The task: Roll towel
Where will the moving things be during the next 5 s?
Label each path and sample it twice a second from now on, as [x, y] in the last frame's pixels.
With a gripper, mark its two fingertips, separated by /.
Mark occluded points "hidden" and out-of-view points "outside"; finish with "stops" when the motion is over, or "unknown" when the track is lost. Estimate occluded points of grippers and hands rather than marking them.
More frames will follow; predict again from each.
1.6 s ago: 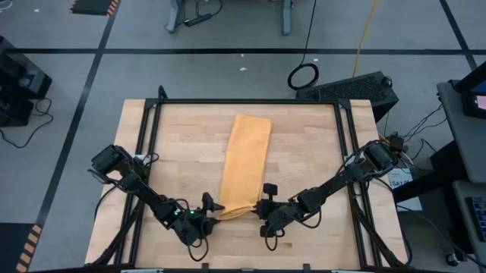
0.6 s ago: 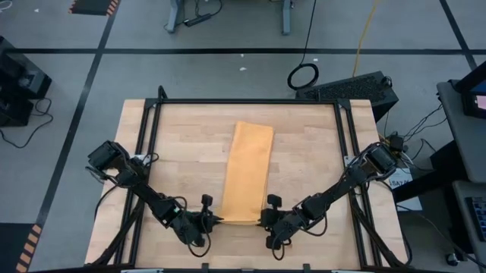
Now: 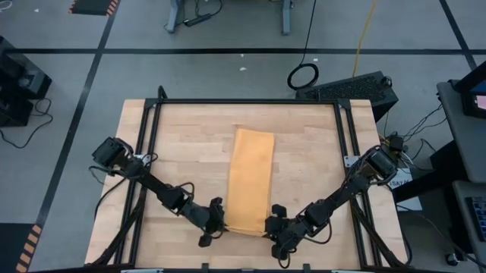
orange towel: [250, 183] [251, 185] [252, 186] [252, 185] [252, 185] [252, 188] [252, 193] [252, 197] stops
robot's left gripper: [227, 231]/[227, 232] [230, 229]/[230, 230] [231, 227]/[231, 227] [234, 225]/[234, 226] [234, 225]/[234, 226] [234, 225]/[234, 226] [233, 236]/[233, 237] [228, 244]/[228, 245] [234, 231]/[233, 237] [234, 233]/[231, 241] [229, 243]/[225, 251]
robot's right gripper: [263, 237]/[263, 237] [265, 245]/[265, 245] [265, 239]/[265, 238] [270, 237]/[271, 229] [268, 235]/[269, 225] [265, 236]/[266, 225] [268, 240]/[268, 239] [266, 243]/[266, 242] [269, 241]/[269, 241] stops

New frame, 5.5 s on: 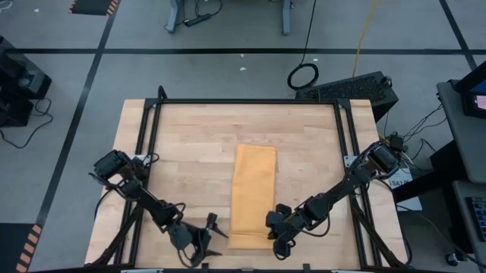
robot's left gripper: [228, 239]/[222, 256] [236, 238]/[231, 255] [235, 233]/[231, 250] [231, 241]/[226, 258] [235, 236]/[231, 252] [236, 235]/[232, 251] [235, 232]/[234, 244] [237, 230]/[236, 242] stops

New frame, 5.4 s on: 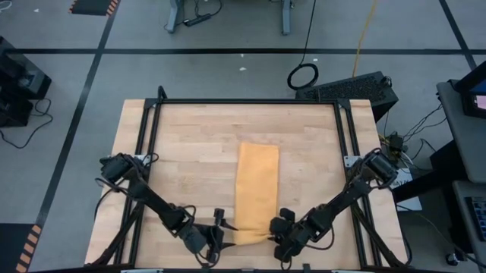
robot's left gripper: [238, 232]/[235, 245] [240, 234]/[236, 250] [240, 233]/[236, 248] [243, 231]/[240, 239] [242, 232]/[242, 234] [242, 228]/[242, 229] stops
robot's right gripper: [271, 238]/[271, 237] [271, 236]/[271, 235] [270, 235]/[270, 235] [270, 235]/[270, 235] [272, 240]/[272, 236] [277, 244]/[276, 232] [275, 247]/[273, 235] [276, 255]/[273, 244] [277, 250]/[276, 244] [274, 240]/[273, 231] [271, 236]/[270, 223]

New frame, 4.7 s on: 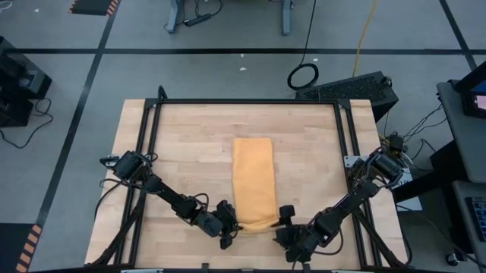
robot's left gripper: [240, 226]/[240, 227] [240, 226]/[240, 227] [242, 224]/[243, 228] [234, 220]/[235, 230] [241, 230]/[240, 241] [240, 225]/[239, 240] [241, 218]/[240, 233] [238, 216]/[239, 228] [238, 225]/[238, 226] [234, 226]/[234, 228] [234, 230]/[234, 231]
robot's right gripper: [273, 238]/[271, 227] [272, 233]/[271, 219] [272, 229]/[272, 216] [273, 230]/[273, 217] [272, 230]/[273, 217] [272, 229]/[273, 216] [271, 229]/[273, 217] [271, 231]/[273, 218] [275, 230]/[274, 217] [272, 240]/[271, 226] [268, 234]/[268, 222]

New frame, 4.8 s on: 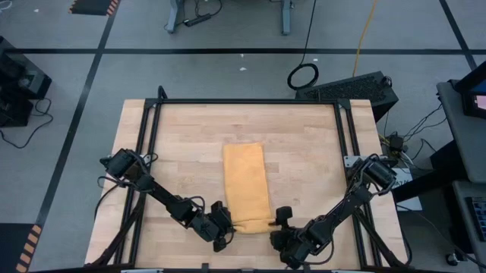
robot's left gripper: [234, 229]/[234, 231] [232, 234]/[232, 236] [231, 236]/[230, 241] [229, 229]/[227, 241] [231, 231]/[229, 244] [234, 224]/[234, 233] [232, 224]/[230, 238] [232, 221]/[231, 232] [227, 235]/[226, 237] [227, 231]/[226, 233] [226, 228]/[226, 230]
robot's right gripper: [270, 237]/[269, 224] [268, 236]/[267, 229] [267, 238]/[267, 238] [266, 235]/[266, 235] [261, 228]/[261, 228] [258, 230]/[258, 229] [258, 230]/[259, 229] [258, 230]/[258, 229] [260, 235]/[259, 230] [266, 245]/[265, 232] [256, 251]/[255, 239]

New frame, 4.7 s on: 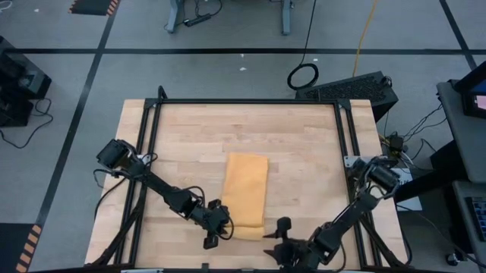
robot's left gripper: [227, 231]/[226, 233] [225, 227]/[225, 229] [226, 226]/[226, 228] [226, 226]/[226, 228] [226, 226]/[226, 228] [226, 226]/[226, 228] [226, 221]/[226, 227] [224, 223]/[222, 235] [228, 222]/[226, 235] [230, 230]/[230, 232] [231, 227]/[231, 229]
robot's right gripper: [264, 249]/[264, 236] [255, 249]/[254, 236] [251, 244]/[251, 228] [251, 242]/[252, 226] [250, 239]/[253, 224] [250, 233]/[254, 218] [251, 228]/[252, 224] [252, 231]/[252, 229] [249, 236]/[250, 234] [250, 242]/[252, 237] [259, 255]/[259, 240]

